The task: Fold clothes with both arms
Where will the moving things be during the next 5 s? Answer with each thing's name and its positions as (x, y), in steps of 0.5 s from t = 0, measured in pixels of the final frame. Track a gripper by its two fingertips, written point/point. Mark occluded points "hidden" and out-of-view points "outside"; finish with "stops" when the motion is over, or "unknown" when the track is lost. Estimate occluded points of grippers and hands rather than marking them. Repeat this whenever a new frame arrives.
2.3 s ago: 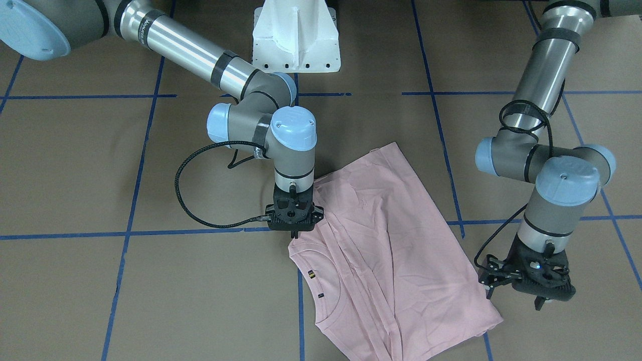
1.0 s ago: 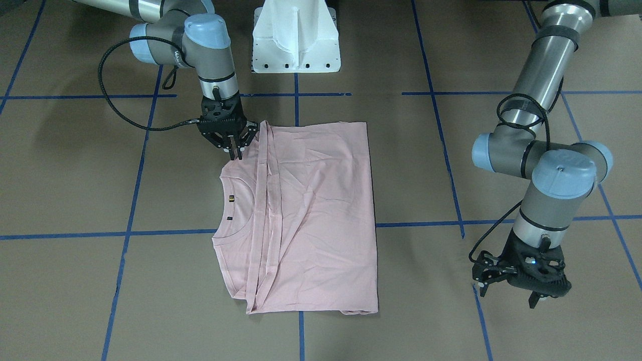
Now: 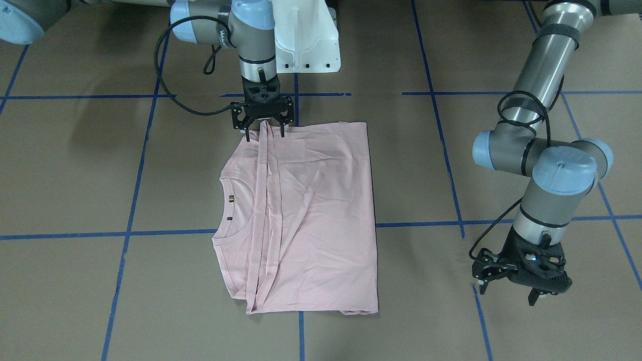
robot's left gripper: (526, 302)/(481, 292) (524, 301)/(478, 290) (525, 298)/(480, 288) (525, 298)/(480, 287) (525, 298)/(480, 287) (524, 298)/(479, 287) (521, 296)/(477, 286) (519, 293)/(475, 282) stops
robot's right gripper: (282, 133)/(253, 138) (273, 133)/(263, 135) (274, 131)/(265, 133) (274, 131)/(267, 133) (269, 134)/(269, 134) (256, 131)/(256, 131) (275, 126)/(266, 128) (275, 128)/(264, 130) (269, 130)/(262, 131) (264, 131)/(263, 131) (248, 126)/(247, 126)

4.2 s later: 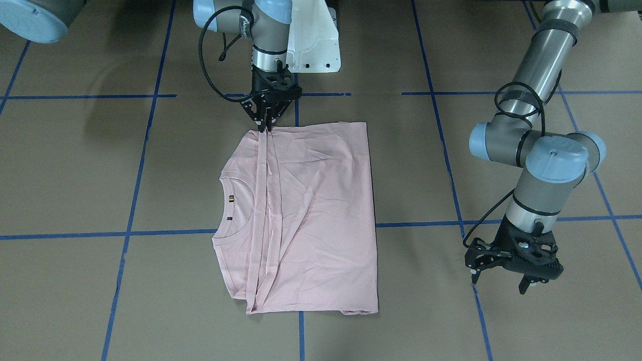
robot's right gripper: (268, 130)/(261, 132) (258, 130)/(257, 130) (246, 123)/(245, 123) (261, 120)/(234, 123) (264, 130)/(240, 133) (261, 137)/(249, 139) (259, 140)/(249, 141) (255, 142)/(254, 142) (252, 142)/(252, 142) (239, 143)/(239, 143) (231, 139)/(230, 139)

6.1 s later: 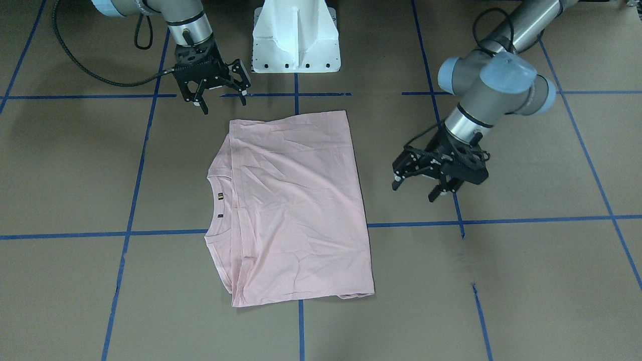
robot's left gripper: (429, 202)/(395, 191) (380, 137)/(353, 133) (357, 122)/(343, 124) (347, 114)/(333, 115) (347, 114)/(333, 116) (345, 114)/(332, 115) (342, 113)/(332, 114) (335, 113)/(334, 113) stops
robot's right gripper: (244, 105)/(209, 114) (245, 105)/(211, 112) (244, 107)/(211, 113) (244, 108)/(211, 113) (244, 109)/(210, 114) (243, 109)/(210, 115) (243, 109)/(210, 115) (248, 112)/(215, 116) (268, 123)/(241, 119) (260, 130)/(240, 123) (254, 134)/(235, 126)

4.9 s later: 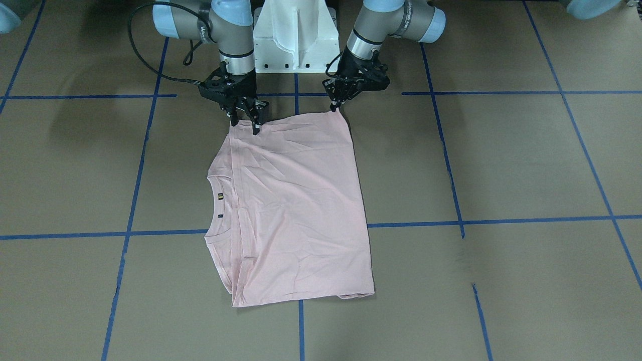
pink T-shirt: (292, 211) (292, 211) (292, 211) (292, 211) (292, 211) (292, 210) (293, 210) (295, 203) (299, 189) (303, 176) (305, 170)
robot's left gripper: (333, 111)/(332, 111) (332, 111)/(332, 111) (332, 111)/(332, 111) (332, 111)/(332, 111) (332, 110)/(331, 110) (331, 110)/(331, 110) (331, 108)/(330, 108) (330, 57)/(330, 57) (340, 31)/(340, 31) (352, 93)/(352, 93) (362, 145)/(361, 145)
robot's right gripper: (255, 134)/(236, 126) (253, 134)/(234, 127) (250, 134)/(239, 130) (252, 135)/(237, 129) (251, 136)/(235, 130) (251, 136)/(240, 132) (251, 132)/(250, 132) (249, 105)/(248, 105) (241, 71)/(239, 70) (259, 120)/(258, 119) (275, 181)/(274, 180)

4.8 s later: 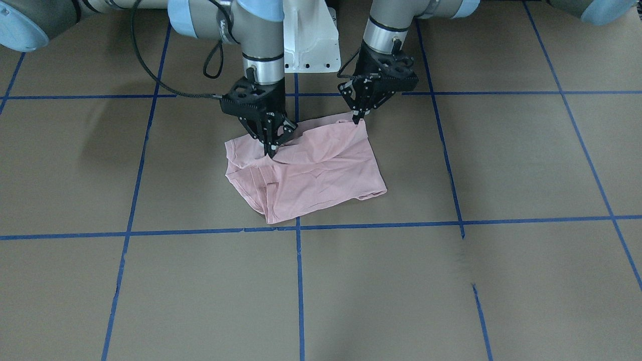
robot's left gripper: (356, 122)/(356, 122) (368, 163)/(368, 163) (379, 172)/(370, 172) (409, 174)/(376, 170) (412, 172)/(376, 168) (410, 171)/(374, 167) (407, 169)/(372, 164) (461, 174)/(422, 164) (613, 181)/(564, 166) outside/(641, 156) outside
robot's right gripper: (270, 155)/(269, 155) (274, 193)/(273, 193) (281, 198)/(273, 196) (309, 181)/(276, 179) (297, 194)/(261, 193) (248, 240)/(210, 238) (195, 260)/(152, 261) (135, 225)/(85, 232) (14, 180)/outside outside outside

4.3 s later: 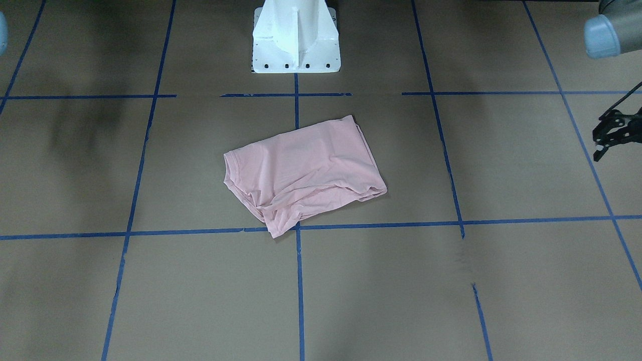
robot's left gripper: outside/(618, 157) outside outside outside outside outside outside outside outside outside outside

